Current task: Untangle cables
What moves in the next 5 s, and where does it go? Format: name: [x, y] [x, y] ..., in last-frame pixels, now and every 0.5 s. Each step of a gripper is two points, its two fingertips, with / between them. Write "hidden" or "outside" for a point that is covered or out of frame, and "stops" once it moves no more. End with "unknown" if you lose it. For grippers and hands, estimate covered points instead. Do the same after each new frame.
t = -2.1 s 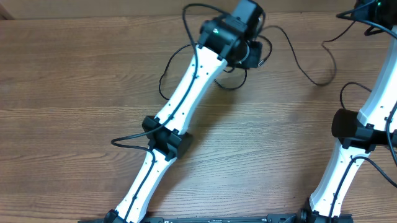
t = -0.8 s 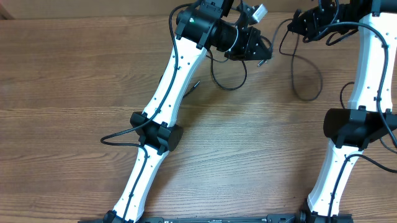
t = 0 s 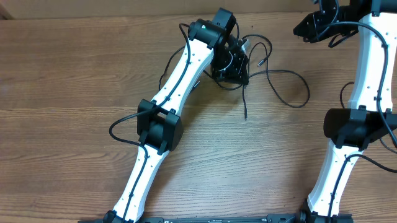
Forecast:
short black cable: [275, 81] [275, 81] [275, 82] [275, 83] [275, 83] [276, 85] [276, 86] [281, 75] [313, 33] [349, 30] [361, 38]
robot's left gripper: [247, 82]/[247, 82] [254, 89]/[254, 89] [251, 97]/[251, 97] [243, 101]/[243, 101] [244, 101]/[244, 101] [243, 101]/[247, 101] [231, 96]/[254, 97] [225, 90]/[248, 91] [226, 88]/[249, 88] stops
robot's right gripper: [295, 32]/[295, 32] [284, 53]/[287, 53] [279, 48]/[303, 59] [276, 70]/[300, 65] [260, 80]/[275, 65] [263, 70]/[263, 69] [277, 68]/[277, 68] [282, 61]/[282, 61] outside outside [354, 23]/[355, 23]

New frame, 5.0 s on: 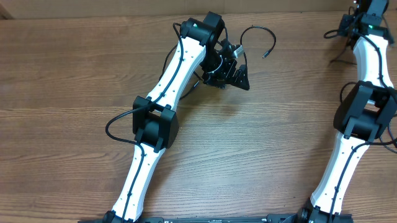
short black cable: [361, 38] [343, 41] stops
long black cable: [217, 63] [217, 63] [217, 63] [217, 63] [217, 63] [217, 63] [217, 63] [216, 62] [231, 38] [279, 42] [304, 76]
robot's left gripper: [226, 86]/[249, 87] [225, 86]/[248, 87] [177, 53]/[203, 52] [144, 23]/[181, 29] [115, 26]/[158, 32] [123, 44]/[162, 48] [122, 44]/[161, 48] [114, 44]/[155, 47] [127, 48]/[160, 49] [189, 69]/[215, 78] [189, 70]/[215, 79]
robot's right gripper: [354, 23]/[355, 23] [335, 28]/[364, 33] [283, 22]/[308, 26] [212, 48]/[236, 39] [216, 72]/[237, 62] [212, 79]/[230, 65] [218, 73]/[218, 73] [220, 63]/[220, 63] outside outside [343, 35]/[343, 35]

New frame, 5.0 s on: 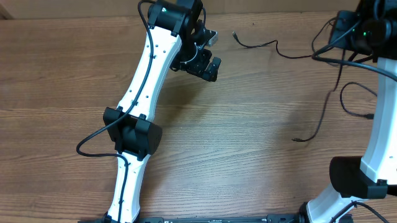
long black cable: [304, 76] [300, 96] [302, 113] [312, 117] [318, 119] stops
robot's left gripper: [189, 70]/[215, 79] [189, 69]/[215, 79] [188, 72]/[215, 81] [188, 72]/[215, 81] [188, 72]/[215, 81] [169, 38]/[203, 49] [44, 70]/[111, 80] [47, 110]/[105, 109] [116, 94]/[157, 102] [114, 86]/[152, 93] [115, 90]/[153, 98]
robot's right gripper: [343, 35]/[343, 35] [348, 65]/[348, 65] [323, 119]/[323, 119] [312, 120]/[312, 120] [297, 111]/[319, 128] [322, 85]/[355, 96] [307, 104]/[341, 105] [302, 94]/[332, 97] [297, 88]/[324, 94] [299, 79]/[325, 83] [299, 79]/[325, 83]

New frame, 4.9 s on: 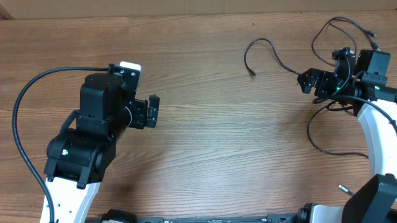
robot's left gripper: [115, 90]/[153, 98] [112, 92]/[150, 99] [91, 92]/[133, 98] [102, 122]/[138, 125] [103, 131]/[137, 131] stops
robot's right gripper: [299, 79]/[325, 83] [299, 79]/[325, 83] [299, 79]/[325, 83] [299, 79]/[325, 83] [299, 79]/[325, 83] [299, 79]/[325, 83] [299, 79]/[325, 83] [306, 54]/[342, 50] [292, 92]/[330, 87] [284, 119]/[315, 117] [289, 124]/[320, 124]

